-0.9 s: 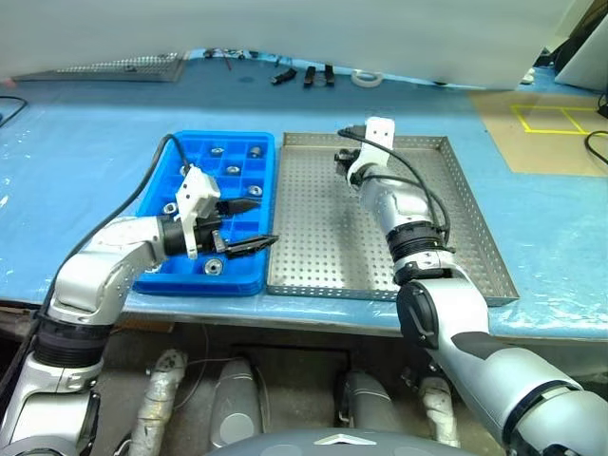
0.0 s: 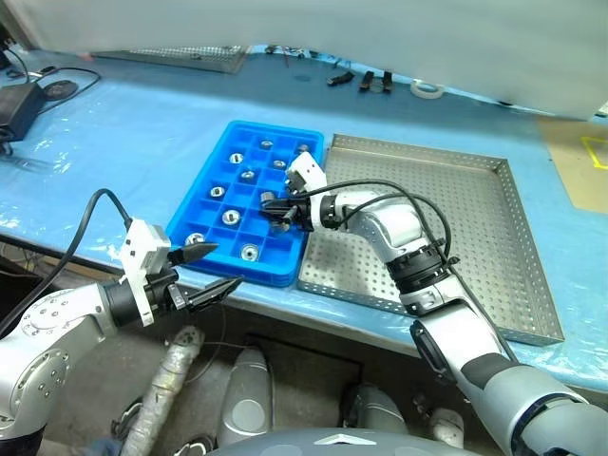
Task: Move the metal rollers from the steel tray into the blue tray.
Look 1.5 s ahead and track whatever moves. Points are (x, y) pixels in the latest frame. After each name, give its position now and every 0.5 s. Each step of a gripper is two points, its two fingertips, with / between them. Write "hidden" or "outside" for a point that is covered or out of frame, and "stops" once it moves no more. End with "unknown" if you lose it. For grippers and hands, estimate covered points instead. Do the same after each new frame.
metal roller: (279, 225) (285, 226) (273, 233) (244, 238)
left gripper: (219, 245)/(243, 278) (225, 230)/(248, 264) (254, 206)/(273, 238) (293, 194)/(304, 226)
right gripper: (260, 213)/(263, 202) (271, 201)/(279, 191) (321, 186)/(339, 176) (389, 199)/(412, 193)

